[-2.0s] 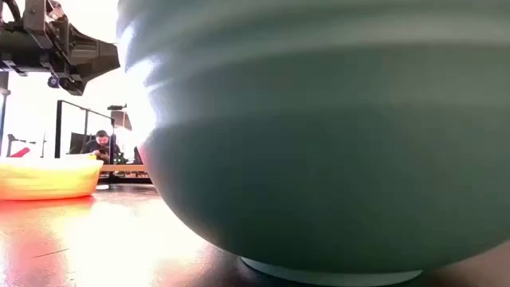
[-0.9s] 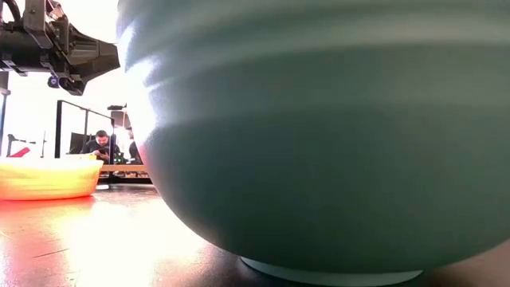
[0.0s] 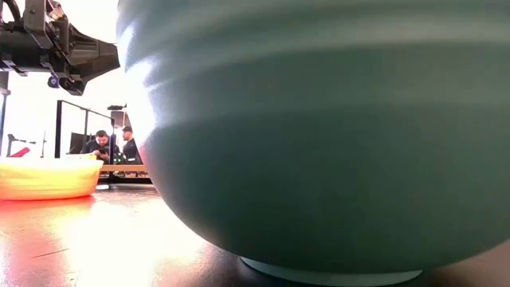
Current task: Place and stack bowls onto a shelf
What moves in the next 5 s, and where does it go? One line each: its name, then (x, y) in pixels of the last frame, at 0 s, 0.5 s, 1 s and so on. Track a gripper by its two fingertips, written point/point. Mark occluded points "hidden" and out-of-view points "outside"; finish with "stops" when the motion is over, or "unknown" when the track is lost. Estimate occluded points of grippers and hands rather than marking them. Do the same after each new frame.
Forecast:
black robot gripper: (161, 57)/(151, 62) (161, 57)/(151, 62) (161, 57)/(151, 62) (161, 57)/(151, 62) (161, 57)/(151, 62) (161, 57)/(151, 62) (161, 57)/(151, 62) (160, 47)/(150, 55) (160, 37)/(149, 48) (169, 35)/(155, 47) (189, 43)/(170, 55)

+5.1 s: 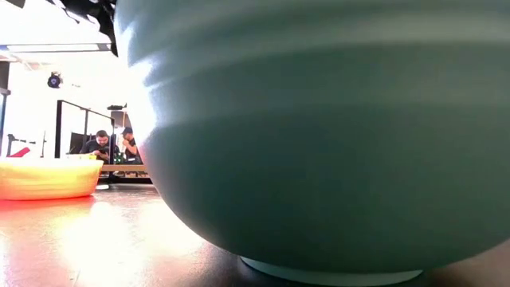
gray ribbed bowl: hidden hidden hidden hidden hidden hidden hidden hidden hidden (140, 144) (137, 132)
black robot gripper: (193, 45)/(173, 57) (190, 92)/(165, 100) (192, 114)/(167, 120) (195, 135)/(168, 139) (195, 151)/(171, 155) (186, 153)/(175, 155) (183, 148)/(178, 150) (178, 143)/(173, 144) (172, 137)/(167, 139) (167, 131)/(163, 133) (163, 122)/(159, 124)

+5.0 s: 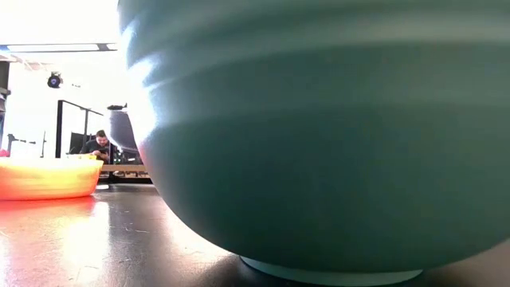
gray ribbed bowl: (137, 132) (134, 130) (121, 139) (117, 143) stops
black robot gripper: (163, 122)/(159, 124) (161, 122)/(156, 124) (149, 135)/(144, 136) (150, 137)/(141, 138) (155, 137)/(139, 138) outside outside outside outside outside outside

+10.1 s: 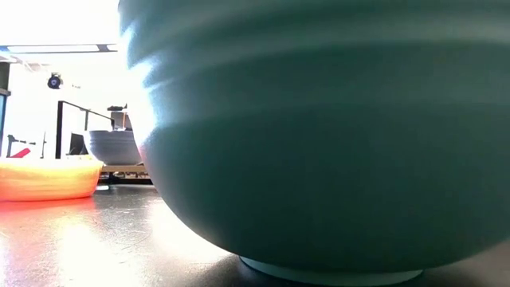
red ribbed bowl: hidden hidden hidden hidden hidden (122, 104) (121, 114) (119, 126) (118, 134) stops
black robot gripper: outside outside outside outside outside (151, 109)/(147, 110) (153, 115)/(145, 115) (155, 121)/(143, 122) (156, 125)/(142, 126) outside outside

